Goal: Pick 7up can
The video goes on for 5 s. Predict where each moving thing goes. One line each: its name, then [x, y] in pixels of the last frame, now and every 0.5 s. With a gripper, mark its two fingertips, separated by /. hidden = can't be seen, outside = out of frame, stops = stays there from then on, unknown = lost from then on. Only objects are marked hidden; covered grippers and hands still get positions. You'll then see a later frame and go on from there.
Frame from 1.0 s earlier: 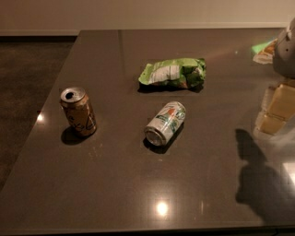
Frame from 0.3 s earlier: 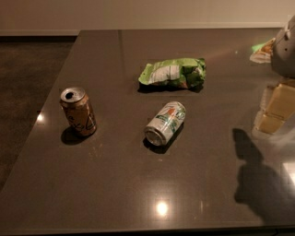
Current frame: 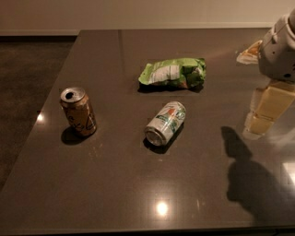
white 7up can: [165, 124] [165, 124] [165, 124] [165, 124] [165, 124] [165, 124] [165, 124] [165, 124] [165, 124] [169, 120] [175, 112]
robot gripper: [237, 60]/[249, 137] [214, 63]/[232, 138] [195, 64]/[218, 137] [172, 70]/[206, 135] [153, 77]/[199, 133] [145, 86]/[198, 137] [139, 96]/[196, 142] [141, 105]/[191, 140] [153, 116]/[178, 135] [157, 112]/[181, 130] [163, 104]/[189, 122]

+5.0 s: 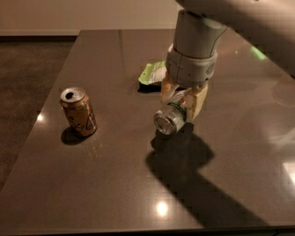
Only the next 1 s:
white 7up can: [175, 112] [180, 100] [180, 89]
robot gripper: [163, 104]/[189, 122] [167, 90]/[197, 109] [168, 77]/[200, 98]

